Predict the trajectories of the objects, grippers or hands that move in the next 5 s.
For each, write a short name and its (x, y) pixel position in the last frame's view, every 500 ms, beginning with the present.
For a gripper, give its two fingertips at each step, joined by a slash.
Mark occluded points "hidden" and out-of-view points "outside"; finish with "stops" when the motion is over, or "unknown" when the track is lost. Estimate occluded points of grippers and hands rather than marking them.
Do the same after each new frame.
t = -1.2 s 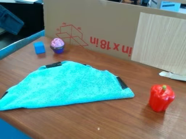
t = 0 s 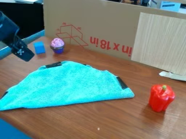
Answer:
turquoise towel with black tape: (66, 86) (66, 86) (66, 86) (66, 86) (66, 85) (65, 83) (65, 85) (66, 86) (66, 87) (65, 89) (62, 96)
black robot gripper: (29, 60)/(33, 55) (37, 62)/(39, 57) (44, 64)/(46, 60) (50, 67)/(51, 62) (52, 68)/(54, 63) (54, 66)/(55, 63) (55, 67)/(56, 64) (56, 69)/(57, 65) (58, 84)/(59, 80) (59, 101)/(60, 97) (59, 116)/(61, 111)

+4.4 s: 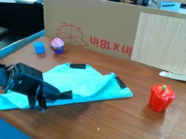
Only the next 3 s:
turquoise towel with black tape: (66, 88) (62, 94) (61, 100) (61, 105) (65, 110) stops
black robot gripper: (59, 98)/(60, 94) (59, 113)/(61, 108) (57, 125)/(58, 120) (51, 132)/(53, 127) (44, 138)/(47, 136) (40, 137)/(44, 125) (37, 135)/(42, 118)

